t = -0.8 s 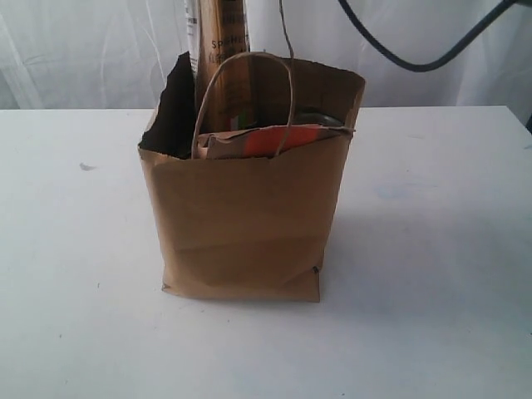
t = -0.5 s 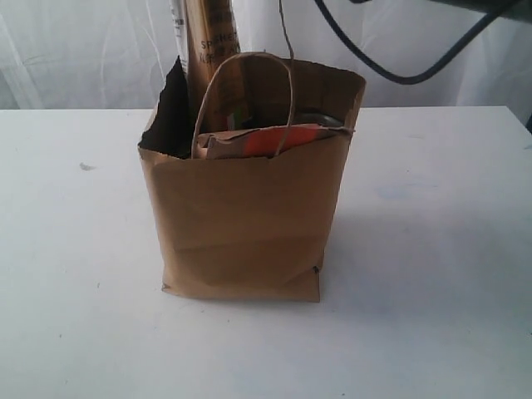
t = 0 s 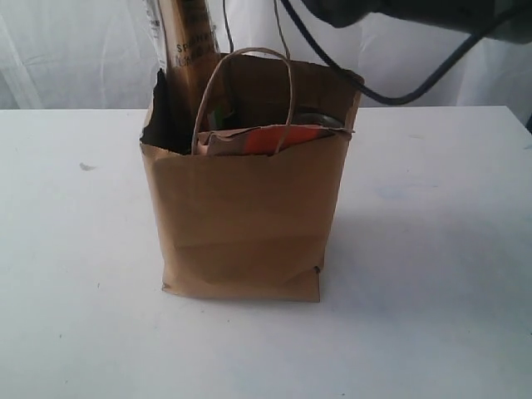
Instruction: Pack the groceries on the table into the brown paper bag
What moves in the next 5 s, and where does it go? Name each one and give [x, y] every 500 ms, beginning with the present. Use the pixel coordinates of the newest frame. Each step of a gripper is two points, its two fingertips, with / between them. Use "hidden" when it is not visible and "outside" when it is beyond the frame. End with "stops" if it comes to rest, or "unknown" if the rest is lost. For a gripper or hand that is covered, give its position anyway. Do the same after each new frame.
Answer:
spaghetti packet with dark blue ends: [191, 50] [202, 67] [211, 69] [224, 78] [237, 89] [247, 98] [256, 108] [263, 118] [266, 126] stops
brown paper bag: [248, 181] [248, 181] [243, 176] [241, 173] stops
robot's right gripper: outside outside [223, 70]/[251, 55] [271, 129]/[278, 124] [268, 136]/[301, 112] [277, 143]/[323, 107] [284, 145]/[340, 100] [297, 147]/[354, 101] [296, 150]/[353, 104] [298, 139]/[357, 92] [323, 99]/[383, 57]

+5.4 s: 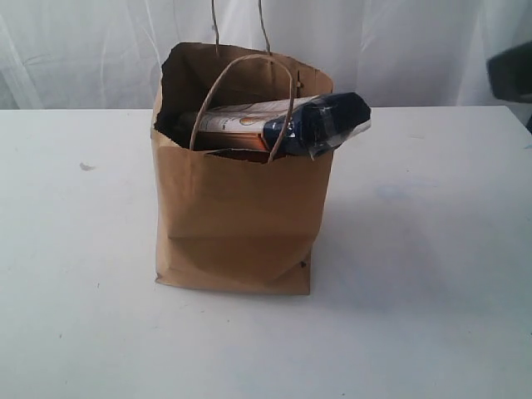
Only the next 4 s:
robot's right gripper: [493, 75]/[496, 74] outside [495, 299]/[495, 298] [490, 371]/[490, 371] [514, 334]/[514, 334] stops

